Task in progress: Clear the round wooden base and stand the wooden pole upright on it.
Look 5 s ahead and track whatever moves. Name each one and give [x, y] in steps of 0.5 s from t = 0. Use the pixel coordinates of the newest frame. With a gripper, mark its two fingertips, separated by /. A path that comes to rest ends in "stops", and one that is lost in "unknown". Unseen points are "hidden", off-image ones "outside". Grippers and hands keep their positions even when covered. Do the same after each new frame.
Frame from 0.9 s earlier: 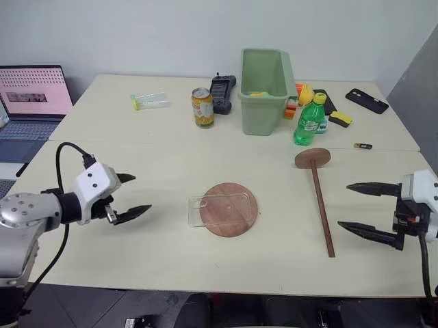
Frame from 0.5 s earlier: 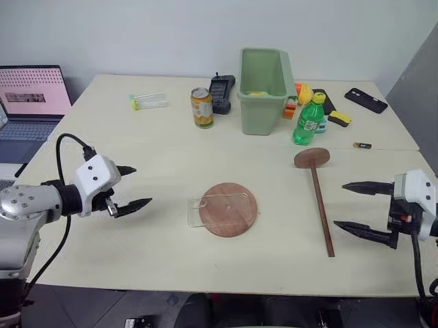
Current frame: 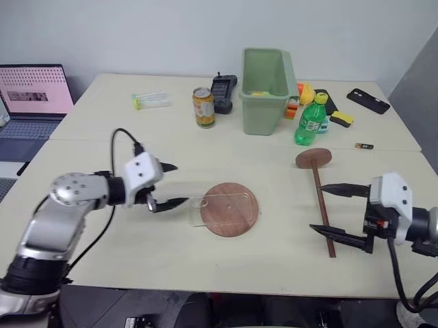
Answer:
clear plastic phone case: [220, 210] [220, 210] [220, 210] [220, 208] [178, 174] [113, 170] [93, 178] stops
left gripper: [178, 168]/[189, 198] [224, 172]/[229, 201] [230, 183]/[232, 197] [231, 190]/[233, 194] [180, 153]/[181, 156] [100, 155]/[101, 158] [65, 163]/[79, 161] [64, 126]/[92, 132] [205, 174]/[211, 204] [245, 183]/[241, 213] [259, 173]/[257, 204]
right gripper: [319, 188]/[309, 225] [300, 194]/[287, 228] [297, 198]/[284, 232] [295, 193]/[282, 228] [282, 184]/[273, 221] [254, 178]/[252, 218] [246, 180]/[246, 220] [270, 170]/[263, 208] [318, 172]/[298, 195] [320, 148]/[301, 179] [317, 159]/[301, 180]

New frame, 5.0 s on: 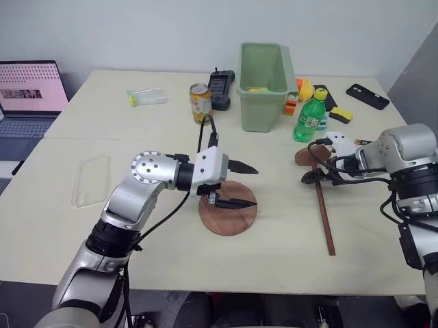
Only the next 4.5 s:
wooden pole with oval top: [318, 187] [321, 186] [306, 130] [266, 109] [233, 131] [223, 141] [222, 146] [212, 148] [219, 147] [220, 148]
left gripper: [259, 173]/[257, 204] [253, 166]/[253, 198] [222, 176]/[223, 206] [191, 194]/[191, 223] [183, 199]/[184, 228] [184, 199]/[185, 227] [184, 198]/[186, 226] [186, 199]/[188, 227] [187, 197]/[189, 225] [188, 196]/[190, 223]
right gripper: [317, 159]/[301, 180] [315, 168]/[307, 180] [292, 128]/[288, 133] [248, 114]/[243, 119] [216, 140]/[211, 144] [208, 153]/[204, 155] [207, 157]/[204, 160] [201, 156]/[197, 161] [208, 168]/[202, 178] [212, 172]/[203, 188]

